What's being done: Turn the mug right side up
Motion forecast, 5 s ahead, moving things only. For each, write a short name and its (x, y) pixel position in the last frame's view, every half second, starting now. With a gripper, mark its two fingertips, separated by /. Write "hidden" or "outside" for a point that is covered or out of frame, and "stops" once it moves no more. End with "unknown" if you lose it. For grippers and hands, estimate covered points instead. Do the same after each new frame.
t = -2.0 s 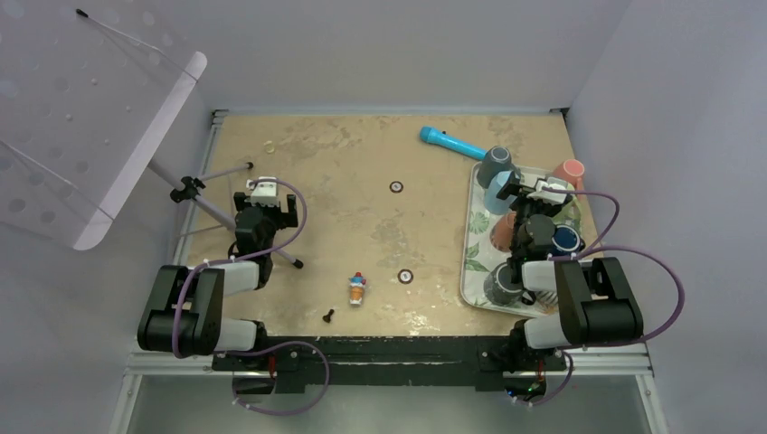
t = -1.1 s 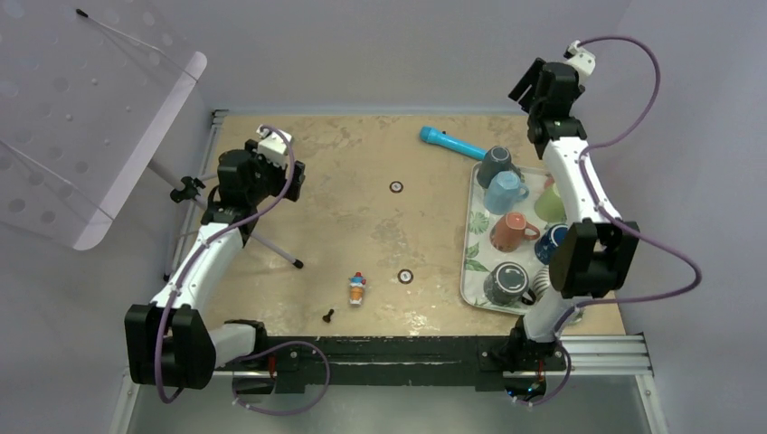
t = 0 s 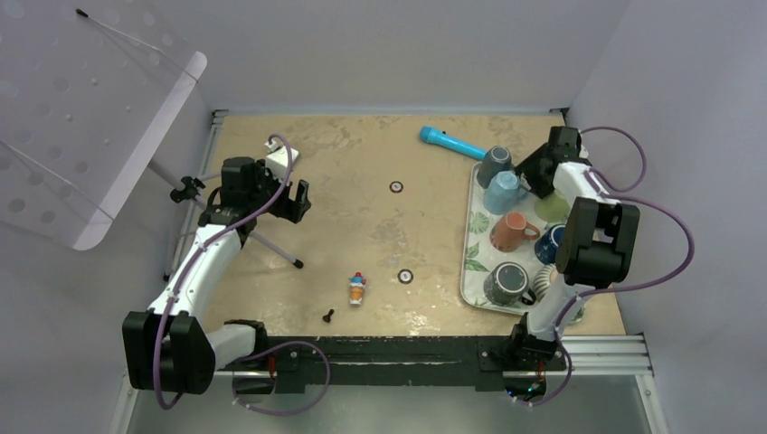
light blue mug: (503, 192) (498, 193) (494, 193) (493, 195) (497, 201) (477, 184) (407, 176) (374, 181) (373, 180) (373, 183) (379, 179)
robot's left gripper: (284, 190)/(309, 204) (284, 191)/(309, 205) (284, 192)/(309, 205) (284, 192)/(309, 205) (284, 193)/(309, 207) (300, 194)/(318, 212) (330, 181)/(341, 202) (352, 176)/(355, 190) (356, 183)/(356, 191) (356, 188)/(357, 193) (362, 167)/(361, 168)
robot's right gripper: (518, 175)/(531, 189) (508, 175)/(526, 194) (505, 173)/(522, 194) (500, 176)/(511, 194) (503, 179)/(504, 180) (470, 159)/(472, 160) (387, 154)/(387, 153) (361, 164)/(361, 163) (358, 162)/(358, 160) (360, 166)/(360, 164) (372, 163)/(372, 160)

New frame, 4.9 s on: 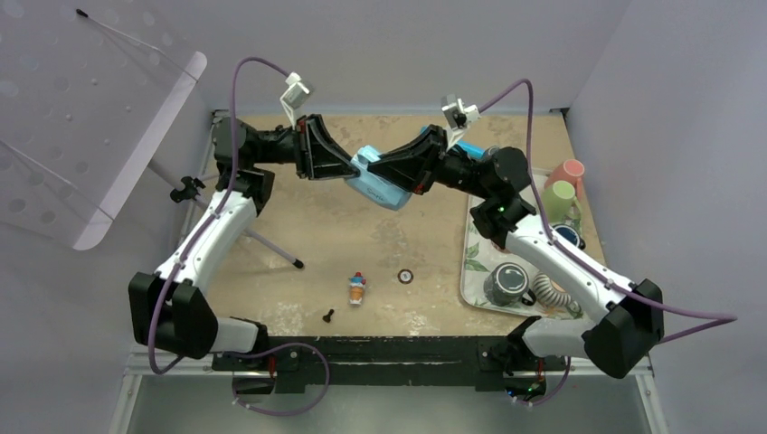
light blue mug: (379, 179) (380, 180) (355, 174) (321, 194) (311, 196) (308, 194) (305, 192) (304, 192) (304, 192) hidden hidden
grey-blue mug: hidden hidden hidden (493, 168) (493, 168) (493, 169) (493, 174) (445, 177) (396, 194) (371, 211) (363, 210)
robot's left gripper: (361, 168)/(359, 171) (363, 175)/(363, 175) (357, 172)/(358, 173) (318, 203)/(318, 203) (312, 195)/(315, 197) (308, 194)/(318, 203) (314, 192)/(326, 204) (331, 183)/(340, 199) (333, 185)/(337, 217) (342, 186)/(342, 227) (358, 225)/(357, 227)
robot's right gripper: (370, 163)/(370, 161) (371, 167)/(371, 164) (372, 153)/(391, 132) (516, 125)/(538, 146) (514, 155)/(523, 182) (509, 161)/(511, 173) (497, 156)/(498, 156) (432, 145)/(433, 145) (381, 220)/(381, 219) (365, 234)/(365, 233) (366, 235)/(364, 231)

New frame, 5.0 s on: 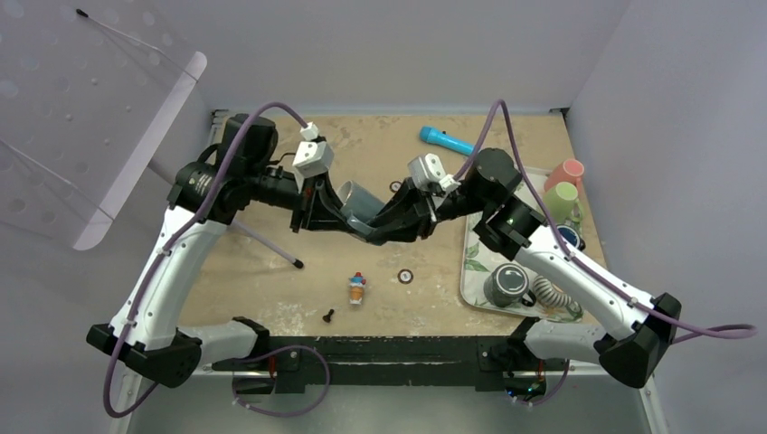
grey-blue mug: (363, 210) (349, 204) stops
terracotta mug: hidden (512, 231) (512, 231) (511, 232) (509, 234) (500, 224) (460, 181) (412, 183) (404, 188) (339, 215) (312, 223)
robot's left gripper: (357, 224)/(357, 226) (351, 209)/(352, 210) (360, 218)/(360, 219) (352, 209)/(359, 225) (352, 198)/(361, 219) (351, 203)/(360, 224) (360, 190)/(368, 220) (379, 180)/(383, 203) (390, 201)/(390, 202) (333, 219)/(334, 221) (305, 236)/(305, 238)
robot's right gripper: (366, 234)/(363, 224) (478, 126)/(508, 139) (535, 183)/(552, 210) (536, 197)/(550, 226) (520, 212)/(530, 234) (515, 209)/(517, 212) (452, 154)/(454, 154) (409, 163)/(410, 161) (402, 170)/(403, 167) (425, 145)/(453, 148) (537, 169)/(558, 192)

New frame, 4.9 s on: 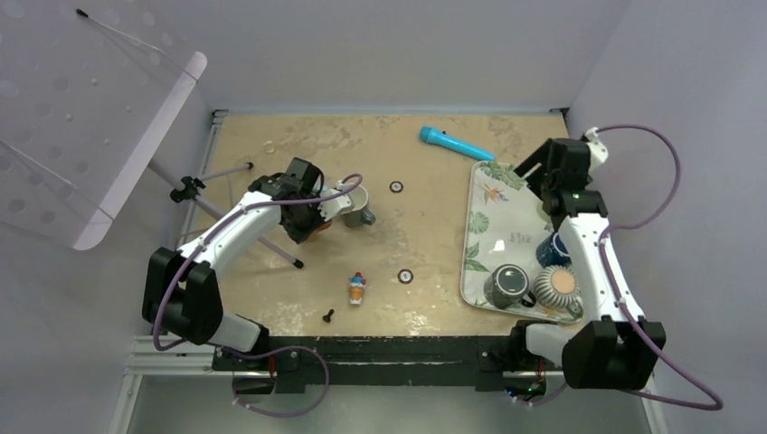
light green mug: hidden (556, 203) (556, 203) (549, 199) (516, 186) (515, 186) (514, 186) (514, 186) (513, 185) (510, 185) (492, 149)
robot's left gripper: (303, 236)/(304, 238) (301, 224)/(309, 240) (298, 215)/(310, 236) (296, 219)/(309, 239) (295, 221)/(308, 241) (295, 223)/(307, 243) (296, 224)/(309, 244) (299, 224)/(311, 246) (299, 224)/(311, 245) (300, 225)/(312, 246) (303, 219)/(317, 244)
robot's right gripper: (524, 168)/(546, 189) (591, 185)/(604, 211) (587, 197)/(595, 217) (572, 196)/(578, 213) (534, 169)/(545, 185) (546, 159)/(562, 178) (548, 168)/(584, 176) (544, 184)/(574, 168) (534, 194)/(553, 175) (525, 192)/(533, 183) (511, 167)/(513, 165)

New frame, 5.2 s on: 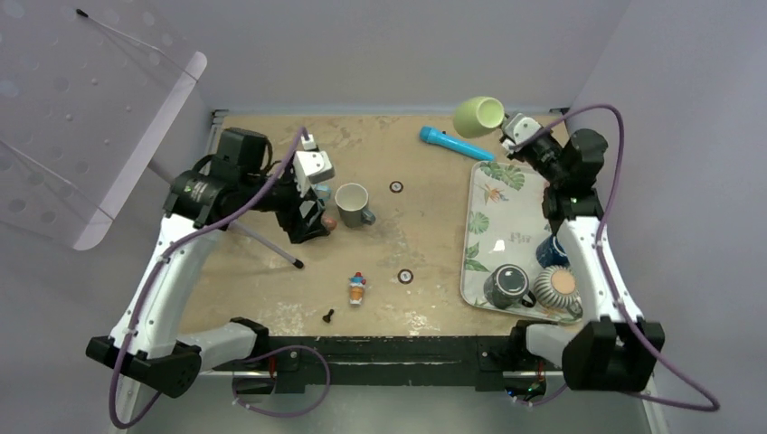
light green mug: (478, 116) (402, 183) (380, 170) (357, 128) (341, 140) (326, 171) (315, 246) (318, 269) stops
robot's left gripper: (317, 199)/(330, 231) (339, 177)/(345, 206) (330, 159)/(343, 189) (301, 139)/(327, 181) (303, 119)/(327, 150) (309, 134)/(314, 139) (308, 253)/(309, 257) (316, 255)/(318, 260) (315, 230)/(323, 251) stops
robot's right gripper: (499, 120)/(501, 117) (405, 175)/(407, 171) (387, 124)/(389, 121) (357, 141)/(358, 141) (340, 160)/(342, 160) (335, 169)/(354, 170) (436, 136)/(472, 143) (545, 176)/(572, 201) (574, 177)/(606, 197) (579, 173)/(612, 175) (560, 192)/(581, 190)

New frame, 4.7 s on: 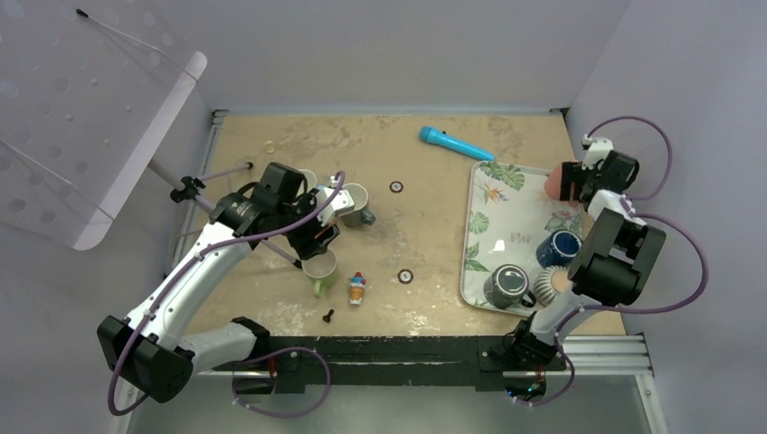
salmon pink mug: (564, 180) (561, 176) (540, 161) (454, 117) (402, 127) (361, 144) (336, 161) (347, 219) (356, 235) stops
robot's left gripper: (316, 229)/(326, 250) (316, 229)/(327, 250) (315, 228)/(327, 251) (324, 193)/(340, 226) (338, 151)/(347, 187) (349, 157)/(350, 166) (335, 170)/(336, 172) (350, 238)/(350, 240) (352, 246)/(352, 247) (352, 243)/(353, 253) (349, 234)/(350, 251)
robot's right gripper: (565, 190)/(596, 189) (564, 194)/(571, 193) (543, 177)/(546, 176) (453, 119)/(457, 117) (390, 153)/(392, 149) (350, 173)/(351, 169) (375, 158)/(404, 137) (534, 139)/(568, 156) (593, 186)/(613, 217) (608, 222)/(609, 252) (579, 228)/(581, 256)

